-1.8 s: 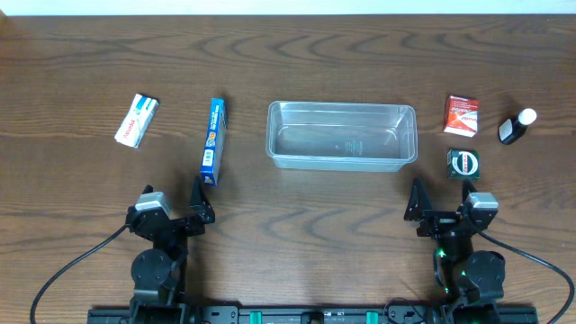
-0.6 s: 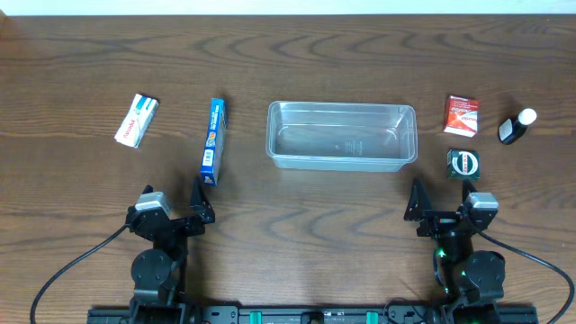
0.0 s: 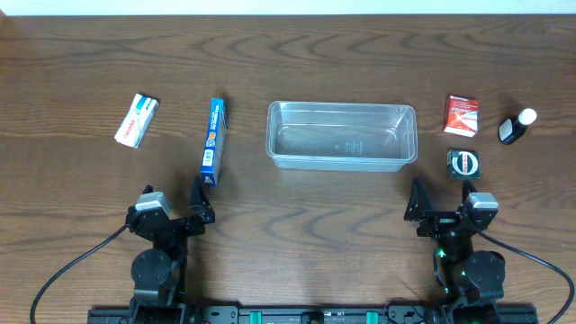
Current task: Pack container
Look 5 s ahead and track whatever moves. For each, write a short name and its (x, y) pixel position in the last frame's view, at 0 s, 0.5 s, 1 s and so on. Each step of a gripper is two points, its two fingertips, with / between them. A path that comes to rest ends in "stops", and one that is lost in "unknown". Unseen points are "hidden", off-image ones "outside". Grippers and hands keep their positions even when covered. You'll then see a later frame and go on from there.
blue KoolFever box: (213, 141) (213, 141) (213, 141) (213, 141) (213, 141) (213, 141) (213, 141) (214, 141) (213, 120) (250, 84) (298, 99)
robot's left gripper: (151, 186)/(196, 178) (151, 186)/(196, 178) (147, 179)/(192, 172) (135, 133)/(190, 129) (188, 122)/(234, 127) (190, 126)/(233, 130) (192, 124)/(225, 125) (205, 130)/(221, 131) (212, 127)/(214, 127) (240, 78)/(241, 79) (318, 113)/(318, 114)

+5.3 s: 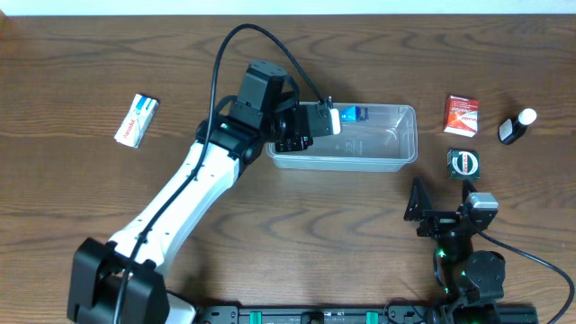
blue KoolFever box: (326, 115) (321, 117) (314, 119) (306, 118) hidden hidden (308, 122) (308, 122) (308, 130) (308, 140) (308, 139)
robot's left gripper: (321, 117)/(321, 118) (317, 119)/(318, 120) (312, 122)/(312, 123) (308, 118)/(309, 124) (310, 110)/(313, 133) (330, 113)/(331, 113) (308, 100)/(309, 101) (303, 99)/(304, 100) (303, 106)/(303, 106) (299, 106)/(300, 106) (220, 93)/(220, 94)

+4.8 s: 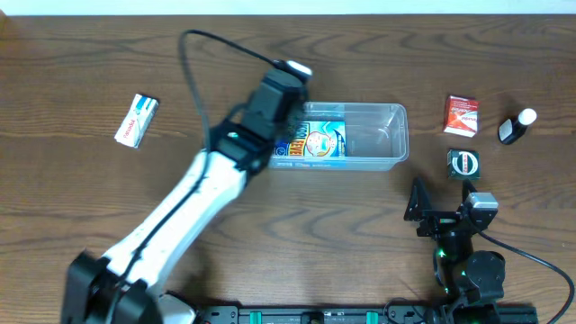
robot's left gripper: (278, 99)/(279, 99) (140, 96)/(147, 96) (110, 113)/(150, 133) (110, 121)/(146, 139) (114, 114)/(150, 128) (120, 111)/(156, 124) (126, 113)/(152, 121) (123, 98)/(142, 104) (139, 63)/(160, 74) (124, 98)/(161, 113) (123, 110)/(159, 124)

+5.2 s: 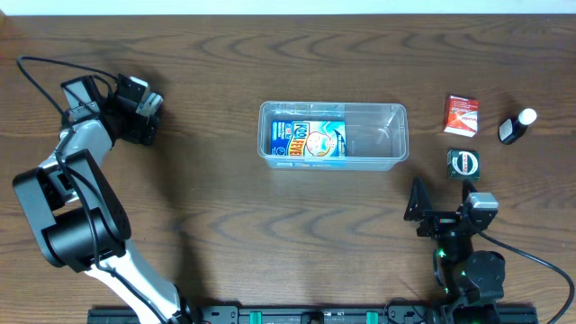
white Panadol box: (142, 115) (142, 115) (146, 113) (160, 89) (258, 80) (312, 98) (318, 115) (312, 122) (311, 123) (310, 123) hidden
clear plastic container: (334, 135) (334, 135) (334, 135) (334, 135) (334, 135) (334, 135) (334, 135) (334, 135) (334, 135) (330, 131) (325, 124)
robot's left gripper: (121, 108)/(157, 122) (128, 110)/(159, 123) (136, 114)/(152, 120) (144, 76)/(161, 86) (246, 60)/(259, 78) (303, 96)/(310, 116) (310, 114)/(314, 132) (300, 119)/(303, 137) (296, 115)/(299, 136) (296, 106)/(300, 142) (301, 112)/(301, 113)

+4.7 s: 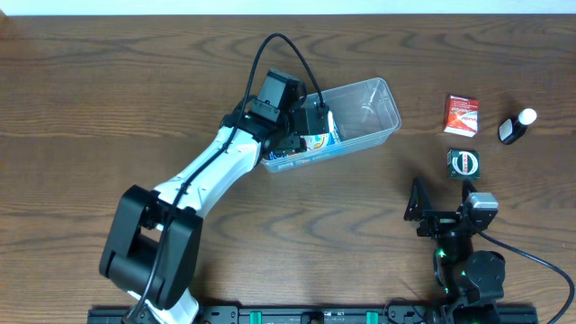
white Panadol box: (309, 122) hidden hidden hidden (291, 124) stops
robot's left gripper: (296, 101)/(301, 135) (313, 97)/(313, 98) (327, 92)/(328, 92) (319, 136)/(320, 136) (287, 168)/(288, 168) (284, 185)/(285, 185) (271, 174)/(272, 174) (267, 168)/(267, 168) (284, 179)/(285, 179) stops

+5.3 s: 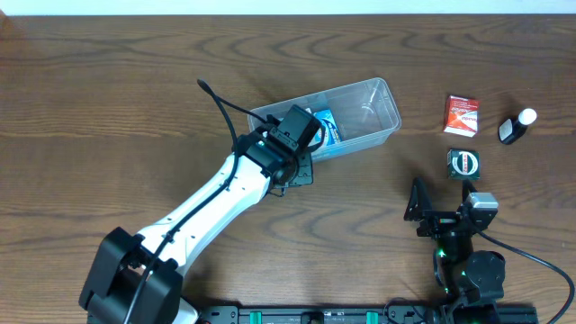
blue KoolFever box: (301, 134) (301, 134) (300, 130) (296, 121) stops
white Panadol box: (291, 124) (291, 124) (290, 120) (289, 111) stops
robot's left gripper: (293, 172)/(294, 172) (283, 176)/(284, 176) (273, 160)/(273, 160) (250, 145)/(251, 145) (259, 94)/(260, 94) (260, 77)/(260, 76) (293, 115)/(294, 115) (286, 119)/(287, 119) (283, 123)/(284, 123) (280, 126)/(280, 126) (278, 118)/(279, 118)

